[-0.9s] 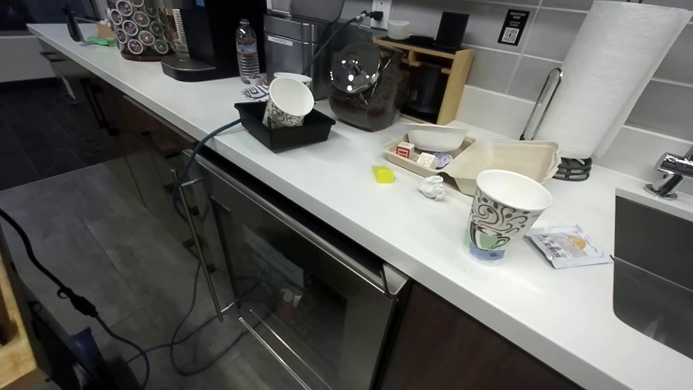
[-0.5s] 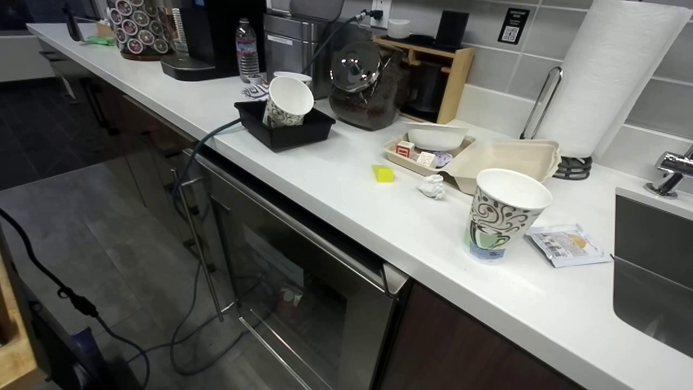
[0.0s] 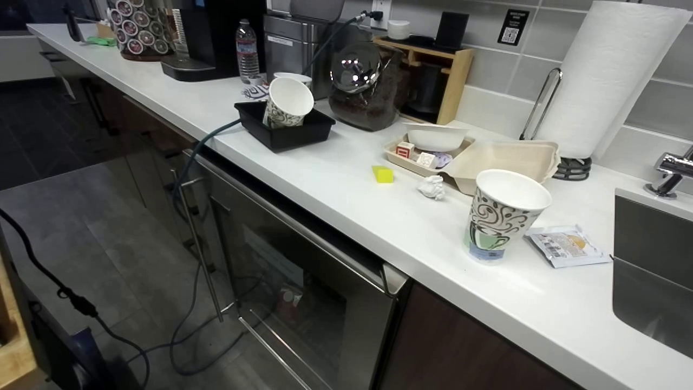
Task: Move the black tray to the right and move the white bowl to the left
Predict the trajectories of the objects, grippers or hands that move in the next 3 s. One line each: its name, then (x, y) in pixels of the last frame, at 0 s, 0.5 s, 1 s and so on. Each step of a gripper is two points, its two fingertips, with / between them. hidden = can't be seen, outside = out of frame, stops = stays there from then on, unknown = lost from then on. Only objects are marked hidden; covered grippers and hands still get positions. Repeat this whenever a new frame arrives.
white bowl: hidden hidden hidden (171, 4) (191, 44) (193, 59) (196, 74)
gripper: outside outside outside (171, 1)/(171, 0) (192, 47)/(192, 46) (185, 59)/(185, 58) (199, 79)/(199, 78)

